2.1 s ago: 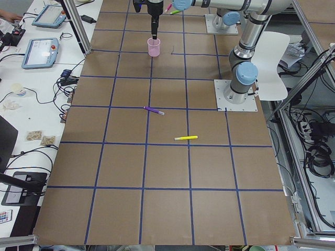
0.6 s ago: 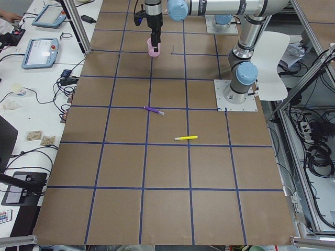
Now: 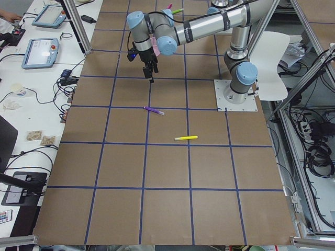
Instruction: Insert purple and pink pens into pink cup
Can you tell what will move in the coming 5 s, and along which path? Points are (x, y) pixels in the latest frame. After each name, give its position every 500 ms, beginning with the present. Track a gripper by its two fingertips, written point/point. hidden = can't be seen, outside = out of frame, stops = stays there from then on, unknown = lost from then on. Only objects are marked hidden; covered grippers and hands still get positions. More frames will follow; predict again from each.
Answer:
robot's left gripper: (153, 82)/(157, 73) (146, 98)/(151, 89) (143, 108)/(148, 98) (144, 111)/(148, 101) (145, 112)/(149, 101) (145, 112)/(149, 102) (146, 111)/(149, 104) (146, 111)/(148, 105) (147, 110)/(148, 107) (145, 109)/(146, 107) (144, 109)/(145, 107)
robot's right gripper: outside outside outside (174, 2)/(165, 0) (173, 4)/(166, 2) (172, 5)/(166, 4) (170, 5)/(168, 4) (169, 2)/(168, 2) outside outside (153, 2)/(151, 1)

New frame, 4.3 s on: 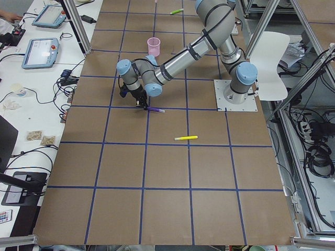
purple pen: (154, 109) (153, 109) (152, 109) (151, 108) (151, 107) (149, 97) (146, 86) (144, 75) (144, 52) (145, 37) (148, 37)
pink pen: hidden hidden hidden (151, 29) (154, 33) hidden hidden hidden hidden (154, 45) (154, 45)
robot's left gripper: (147, 109)/(147, 107) (144, 109)/(145, 107) (144, 108)/(145, 106) (143, 108)/(144, 106) (143, 106)/(144, 104) (143, 106)/(143, 104) (142, 103)/(143, 101) (137, 79)/(138, 77) (135, 45)/(135, 43) (138, 30)/(138, 28) (143, 30)/(143, 28)
robot's right gripper: outside outside (152, 10)/(149, 10) (153, 23)/(151, 22) (156, 25)/(154, 25) (158, 25)/(151, 25) (153, 15)/(140, 11) outside outside outside outside

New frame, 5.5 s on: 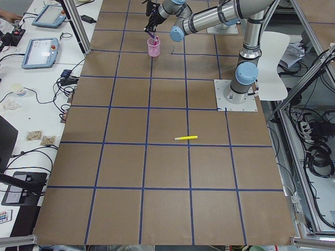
purple pen: (152, 36) (152, 37) (152, 39) (152, 40) (152, 42) (153, 45) (153, 46) stops
robot's left gripper: (146, 32)/(146, 30) (146, 35)/(146, 33) (146, 35)/(146, 33) (146, 36)/(146, 34) (146, 38)/(147, 36) (147, 39)/(147, 36) (145, 40)/(145, 29) (143, 40)/(144, 30) (153, 39)/(155, 30) (160, 41)/(162, 31) (158, 43)/(160, 32)

